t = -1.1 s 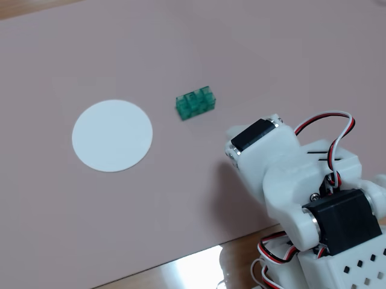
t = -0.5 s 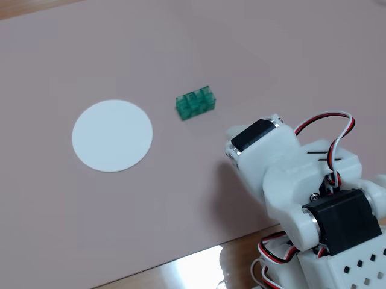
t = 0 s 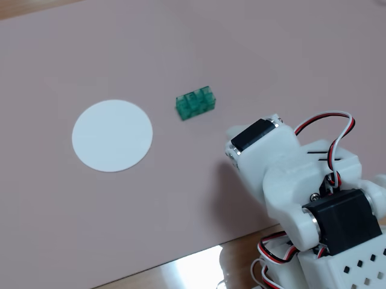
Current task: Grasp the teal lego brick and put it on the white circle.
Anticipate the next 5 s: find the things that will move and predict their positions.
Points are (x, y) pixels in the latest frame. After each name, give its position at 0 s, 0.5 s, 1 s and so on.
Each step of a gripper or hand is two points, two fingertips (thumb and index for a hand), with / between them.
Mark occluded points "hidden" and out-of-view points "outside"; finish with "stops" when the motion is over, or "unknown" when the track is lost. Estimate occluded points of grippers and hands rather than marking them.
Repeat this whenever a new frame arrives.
teal lego brick: (195, 103) (195, 103) (195, 103) (195, 103) (195, 103) (195, 103) (198, 108) (192, 90) (121, 83) (99, 122) (112, 134)
gripper: (234, 140)/(234, 140) (234, 140)/(234, 140) (241, 133)/(241, 133) (224, 94)/(224, 94) (214, 73)/(214, 71) (210, 108)/(189, 75) (206, 117)/(200, 109) (201, 98)/(196, 89) (108, 82)/(99, 73) (117, 132)/(109, 126) (125, 139)/(113, 130)

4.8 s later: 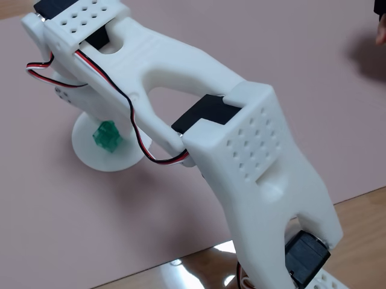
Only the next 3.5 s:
human hand: (378, 42)/(385, 44) (366, 20)/(385, 22) outside outside outside outside outside outside
gripper: (125, 135)/(116, 129) (123, 137)/(93, 118) (101, 66)/(97, 62) outside (256, 72)/(256, 72) (243, 107)/(243, 107) (235, 131)/(235, 131) (233, 150)/(233, 150)

